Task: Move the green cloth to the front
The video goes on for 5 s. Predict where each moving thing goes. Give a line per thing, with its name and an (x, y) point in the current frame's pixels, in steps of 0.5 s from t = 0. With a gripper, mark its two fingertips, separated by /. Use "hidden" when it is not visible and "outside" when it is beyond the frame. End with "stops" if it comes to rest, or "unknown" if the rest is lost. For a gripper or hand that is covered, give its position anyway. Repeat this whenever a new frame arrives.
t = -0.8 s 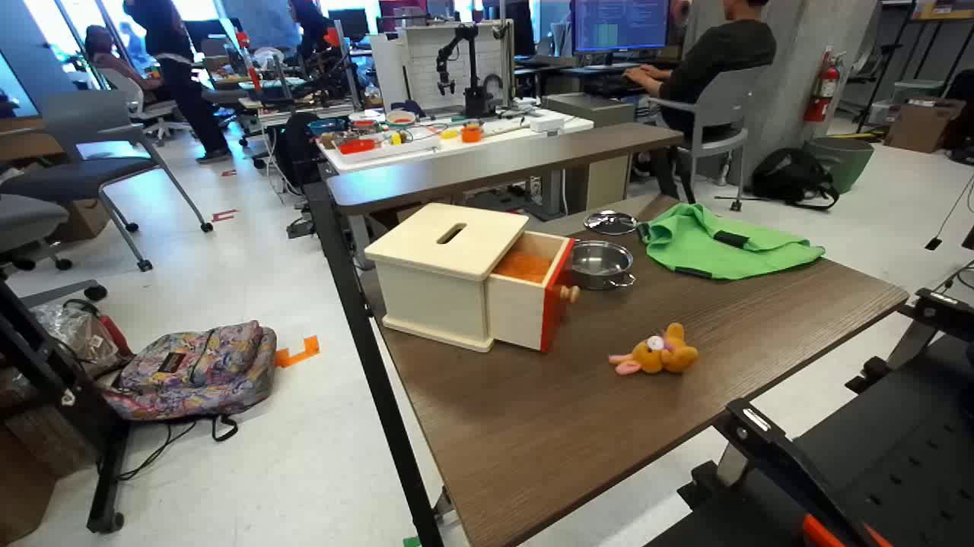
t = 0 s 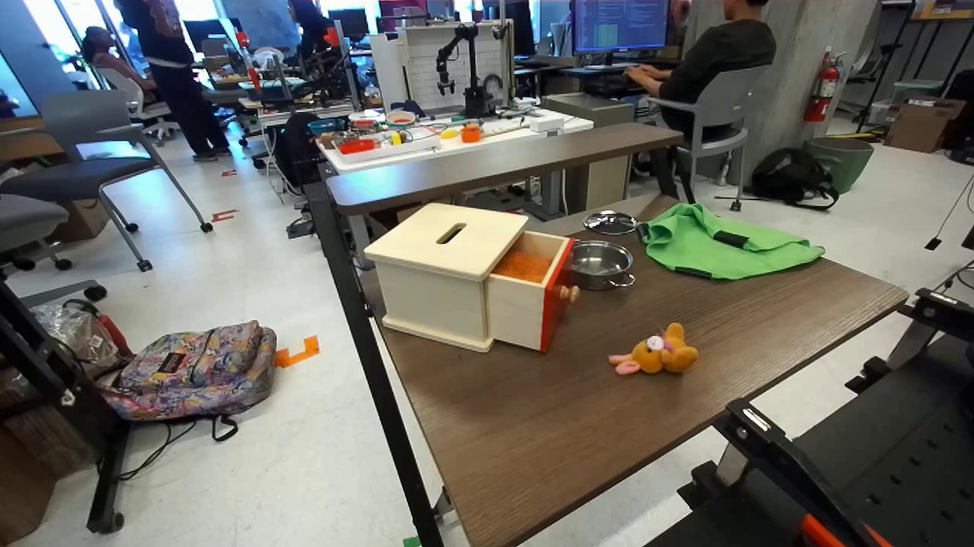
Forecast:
green cloth: (721, 245) (721, 245) (721, 245) (721, 245) (721, 245) (721, 245) (721, 245) (721, 245) (722, 246) (733, 254) (755, 269)
gripper: outside (775, 13)/(717, 14) (728, 110)/(675, 117) (722, 160)/(672, 167) (746, 174)/(695, 181) (753, 219)/(702, 227) (751, 232)/(701, 241) (745, 228)/(695, 237) (730, 238)/(682, 247) (743, 258)/(696, 269) (764, 272)/(718, 287)

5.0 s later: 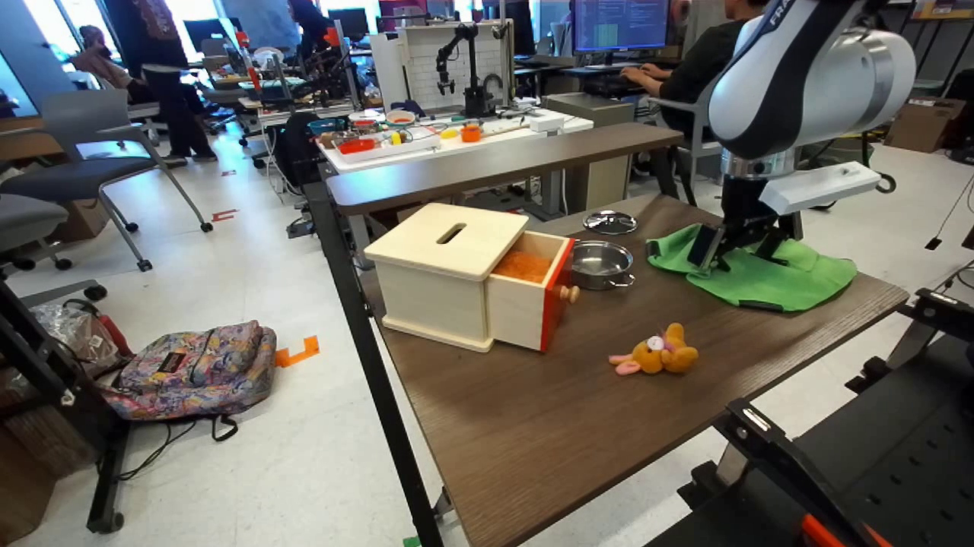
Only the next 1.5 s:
green cloth: (755, 269) (764, 287) (766, 300) (765, 303)
gripper: (764, 272)/(718, 287) (772, 283)/(730, 307) (770, 299)/(728, 326) (774, 274)/(726, 299)

